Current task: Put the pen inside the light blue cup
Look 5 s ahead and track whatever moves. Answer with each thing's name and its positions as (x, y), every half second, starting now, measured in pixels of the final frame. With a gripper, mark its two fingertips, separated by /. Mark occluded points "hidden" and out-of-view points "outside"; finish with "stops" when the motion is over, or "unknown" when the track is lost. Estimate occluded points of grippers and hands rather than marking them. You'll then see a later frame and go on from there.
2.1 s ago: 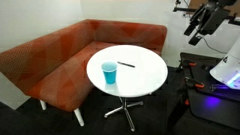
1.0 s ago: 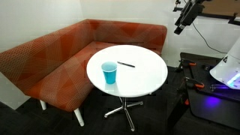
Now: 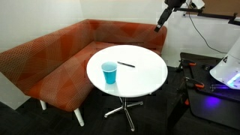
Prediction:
gripper: (159, 26)/(156, 31) (150, 34)/(147, 39) (146, 41)/(143, 47) (146, 41)/(143, 47) (143, 43)/(139, 48) (136, 48)/(132, 54) (131, 53)/(128, 59) (129, 56)/(126, 61) (128, 58)/(124, 64) (127, 60)/(124, 65) (126, 62)/(124, 65)

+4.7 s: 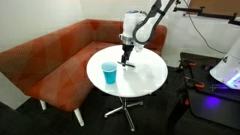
black pen: (126, 65) (126, 65) (126, 63) (126, 60) (127, 53) (127, 47) (125, 47) (123, 47) (124, 46) (124, 42) (122, 36)
gripper: (127, 60)/(124, 66) (126, 63)/(124, 65) (125, 63)/(125, 64) (124, 60)/(124, 60) (127, 52)/(126, 53) (126, 46)/(125, 46) (123, 46)/(123, 46) (121, 46)/(120, 46) (122, 45)/(122, 46) (124, 43)/(123, 43) (120, 33)/(120, 33)

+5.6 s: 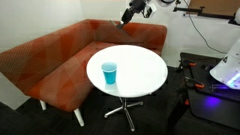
black pen: (120, 29) (119, 28) (119, 28) (118, 26) (117, 23) (117, 22) (122, 28) (127, 34) (132, 39) stops
gripper: (119, 28)/(119, 28) (119, 28)/(119, 28) (119, 29)/(118, 28) (116, 26)/(116, 26) (114, 22)/(113, 21) (115, 22)/(114, 21) (119, 26)/(119, 25) (125, 34)/(126, 34) (130, 40)/(131, 40) stops

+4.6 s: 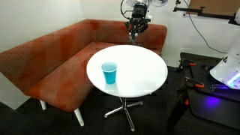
black pen: (132, 40) (131, 39) (131, 38) (126, 31) (123, 37) (120, 44) (116, 48) (113, 53) (110, 56) (107, 59) (104, 63)
gripper: (131, 40)/(132, 40) (131, 41)/(133, 41) (130, 39)/(132, 39) (124, 32)/(126, 32) (121, 35)/(124, 36) (118, 46)/(120, 46) (109, 49)/(111, 50) (109, 54)/(110, 54) (111, 58)/(112, 59) (107, 60)/(109, 61) (102, 65)/(104, 65)

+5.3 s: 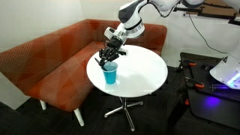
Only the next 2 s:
black pen: (102, 66) (104, 70) (107, 76) stops
gripper: (100, 66)/(102, 66) (100, 65)/(101, 66) (99, 64)/(106, 66) (99, 53)/(111, 58) (106, 41)/(120, 46)

